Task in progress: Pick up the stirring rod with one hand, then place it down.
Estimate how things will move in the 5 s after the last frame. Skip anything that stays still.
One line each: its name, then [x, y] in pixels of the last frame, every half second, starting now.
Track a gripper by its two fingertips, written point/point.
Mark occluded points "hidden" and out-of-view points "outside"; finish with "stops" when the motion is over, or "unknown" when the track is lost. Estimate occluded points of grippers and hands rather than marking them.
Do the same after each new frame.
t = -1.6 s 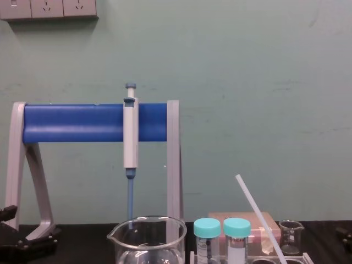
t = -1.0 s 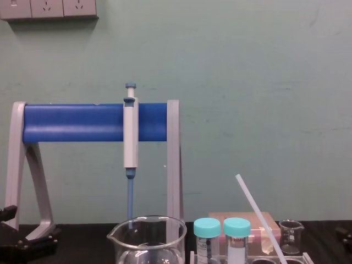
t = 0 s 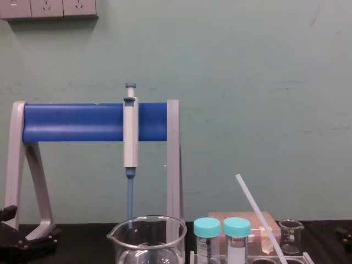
right gripper: [338, 233]/[351, 213] [339, 228]/[351, 209] [340, 223]/[351, 204] [336, 216]/[348, 197] [308, 198]/[329, 179] [281, 180]/[309, 162] [258, 168]/[292, 151] [250, 177]/[282, 168] [240, 190]/[270, 179] [237, 200]/[267, 190] [237, 203]/[266, 194]

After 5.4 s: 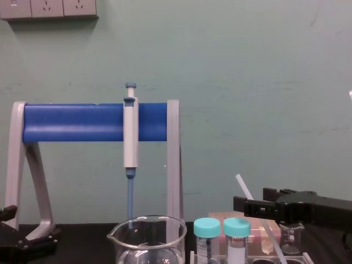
white stirring rod: [269, 234] [269, 234] [269, 234] [270, 234] [273, 234] [273, 229] [274, 211] [282, 177] [291, 160] [295, 161] [295, 162]
right gripper: [237, 203]/[266, 194] [237, 203]/[265, 194] [239, 203]/[263, 195] [246, 201]/[257, 196] [251, 200]/[257, 197] [251, 194]/[257, 192] [253, 173]/[260, 171] [262, 139]/[269, 135] [275, 120]/[283, 116] [283, 120]/[292, 115] [282, 121]/[291, 116]

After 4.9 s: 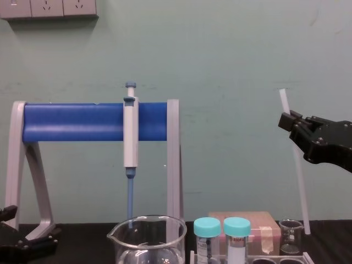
white stirring rod: [295, 162] [295, 161] [295, 161] [295, 161] [295, 161] [295, 161] [295, 161] [295, 161] [287, 159] [271, 166] [269, 173]
right gripper: [282, 121]/[291, 116] [282, 121]/[291, 116] [282, 121]/[291, 116] [282, 121]/[291, 116] [282, 121]/[291, 116] [282, 121]/[291, 116] [282, 121]/[291, 116] [282, 121]/[291, 116] [274, 118]/[283, 114] [258, 122]/[267, 118] [256, 128]/[265, 124]

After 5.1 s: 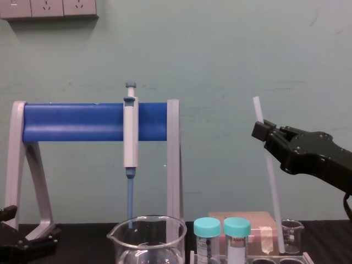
white stirring rod: [269, 175] [282, 177] [283, 180] [284, 184] [284, 189] [279, 205] [278, 221] [278, 223] [277, 225] [277, 227] [268, 233]
right gripper: [256, 130]/[266, 125] [268, 132]/[277, 127] [270, 136]/[279, 131] [271, 140]/[280, 135] [271, 144]/[280, 140] [267, 161]/[276, 157] [265, 178]/[273, 174] [264, 181]/[272, 177] [263, 183]/[271, 179] [262, 185]/[270, 181] [254, 187]/[274, 179]

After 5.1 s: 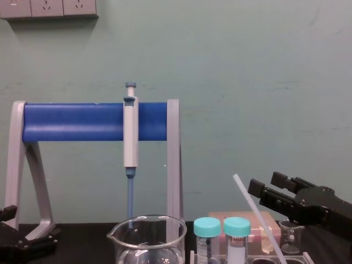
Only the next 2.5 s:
right gripper: [252, 187]/[274, 178] [250, 188]/[279, 178] [281, 191]/[308, 180] [319, 194]/[345, 183] [327, 195]/[351, 184] [328, 196]/[351, 185]

